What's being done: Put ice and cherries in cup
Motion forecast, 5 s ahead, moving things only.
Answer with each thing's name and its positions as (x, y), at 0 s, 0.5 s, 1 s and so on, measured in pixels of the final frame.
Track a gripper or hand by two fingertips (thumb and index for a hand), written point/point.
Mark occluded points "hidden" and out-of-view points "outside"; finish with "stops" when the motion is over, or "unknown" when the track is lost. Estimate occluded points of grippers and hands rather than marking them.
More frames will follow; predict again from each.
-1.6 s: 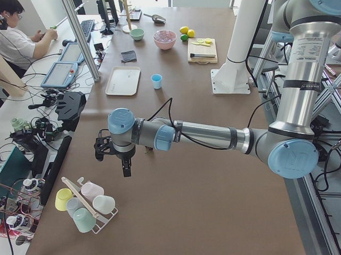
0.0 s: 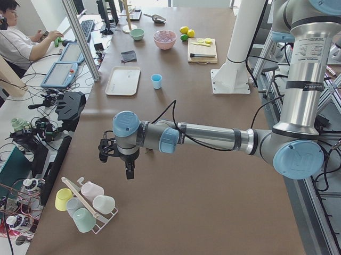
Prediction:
hand on the left: (40, 30)/(46, 34) (40, 31)/(46, 34) (40, 31)/(46, 35) (41, 31)/(46, 35) (41, 30)/(46, 35) (41, 31)/(46, 35) (42, 31)/(47, 35) (43, 33)/(47, 37) (45, 36)/(48, 39) (47, 38)/(50, 40) (48, 39)/(51, 40)
hand on the right: (58, 33)/(63, 35) (61, 36)/(67, 37) (63, 38)/(71, 39) stops
robot's left gripper: (131, 176)/(131, 157) (129, 173)/(129, 154) (131, 174)/(131, 155) (133, 176)/(133, 157) (134, 177)/(134, 158) (135, 179)/(136, 160) stops
robot's right gripper: outside outside outside (150, 8)/(152, 4) (150, 20)/(153, 16) (153, 28)/(157, 23) (154, 30)/(159, 26) stops

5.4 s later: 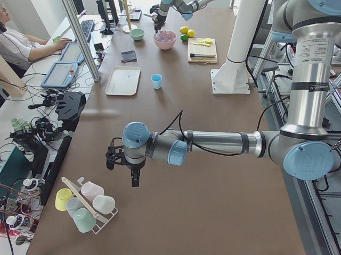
clear ice cube: (158, 36) (158, 36) (158, 36) (158, 35) (157, 32) (154, 30) (151, 28) (148, 29) (152, 43) (154, 55) (155, 65)
robot's left gripper: (136, 183)/(136, 163) (135, 183)/(136, 164) (135, 183)/(136, 164) (135, 184)/(136, 164) (135, 183)/(135, 163) (134, 181)/(134, 162) (133, 180)/(134, 161) (134, 179)/(135, 159) (135, 179)/(136, 160) (137, 178)/(139, 158) (140, 177)/(142, 158)
robot's right gripper: (155, 31)/(158, 28) (155, 31)/(158, 28) (155, 31)/(158, 29) (156, 31)/(158, 29) (156, 30)/(157, 29) (154, 24)/(155, 23) (149, 20)/(150, 19) (146, 28)/(147, 27) (150, 41)/(151, 40) (153, 52)/(154, 51) (153, 62)/(154, 61)

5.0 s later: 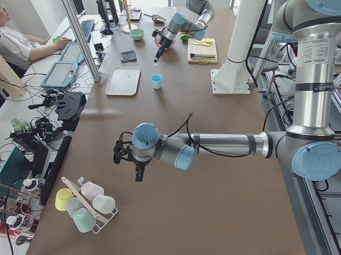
clear ice cube: (156, 64) (155, 69) (155, 72) (155, 76) hidden hidden hidden hidden hidden hidden hidden
robot's right gripper: (153, 62)/(154, 61) (153, 66)/(154, 66) (153, 71)/(153, 70) (152, 73)/(153, 72) (154, 68)/(155, 65) (152, 56)/(153, 53) (148, 39)/(150, 35) (149, 28)/(151, 24) (151, 27)/(154, 21) (153, 32)/(157, 27) (155, 35)/(158, 30)

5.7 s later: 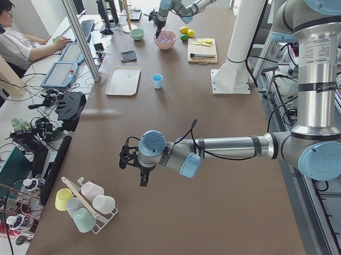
clear ice cube: (157, 38) (156, 38) (156, 37) (155, 36) (155, 35) (153, 32) (149, 28) (149, 31) (150, 36) (152, 46) (154, 56)
hand on the right: (63, 38)/(71, 40) (59, 35)/(66, 35) (52, 32)/(57, 31) (38, 29)/(40, 29) (24, 27)/(23, 27) (16, 26)/(13, 26) stops
robot's right gripper: (156, 36)/(158, 32) (155, 37)/(157, 31) (155, 36)/(157, 31) (155, 36)/(156, 32) (155, 34)/(156, 33) (153, 30)/(154, 28) (150, 27)/(150, 26) (148, 31)/(148, 30) (150, 41)/(151, 40) (153, 52)/(154, 50) (155, 60)/(155, 59)

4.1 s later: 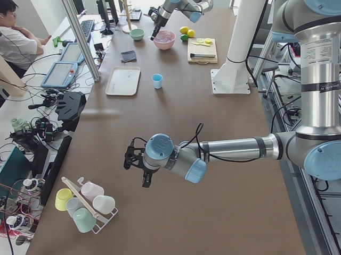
clear ice cube: (150, 38) (152, 48) (154, 59) (155, 66) (156, 70) (156, 74) hidden hidden hidden hidden hidden
hand on the right: (15, 28)/(12, 28) (15, 28)/(12, 27) (15, 27)/(12, 26) (14, 27)/(12, 26) (14, 28)/(12, 27) (14, 28)/(12, 27) (15, 28)/(12, 28) (18, 28)/(16, 28) (33, 29)/(34, 29) (47, 30)/(51, 30) (57, 32)/(63, 31)
robot's right gripper: (150, 43)/(151, 42) (155, 53)/(155, 52) (155, 62)/(155, 61) (157, 67)/(157, 66) (157, 71)/(157, 70) (156, 73)/(156, 72) (154, 74)/(155, 69) (152, 62)/(153, 58) (151, 45)/(153, 40) (151, 34)/(152, 29) (157, 28)/(157, 22)

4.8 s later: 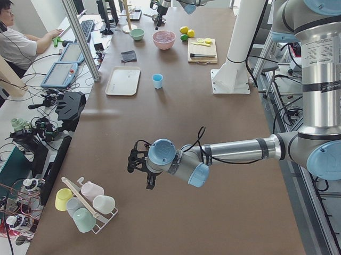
green-handled reacher stick: (67, 30) (67, 30) (67, 30) (66, 30) (65, 29) (60, 24) (54, 19) (43, 14) (38, 11) (43, 11) (48, 11)
hand on the right: (57, 31)/(63, 30) (56, 33)/(62, 33) (55, 36)/(61, 36) (56, 37)/(62, 38) (55, 37)/(61, 40) (52, 35)/(57, 38) (49, 33)/(53, 36) (43, 30)/(47, 31) (40, 28)/(44, 28) (42, 30)/(46, 29) (44, 32)/(49, 31)
robot's right gripper: (155, 28)/(155, 22) (161, 27)/(162, 21) (160, 30)/(162, 25) (159, 35)/(162, 31) (161, 38)/(163, 33) (162, 39)/(165, 35) (162, 40)/(165, 36) (162, 40)/(164, 38) (161, 39)/(162, 38) (155, 32)/(156, 31) (147, 32)/(148, 31)

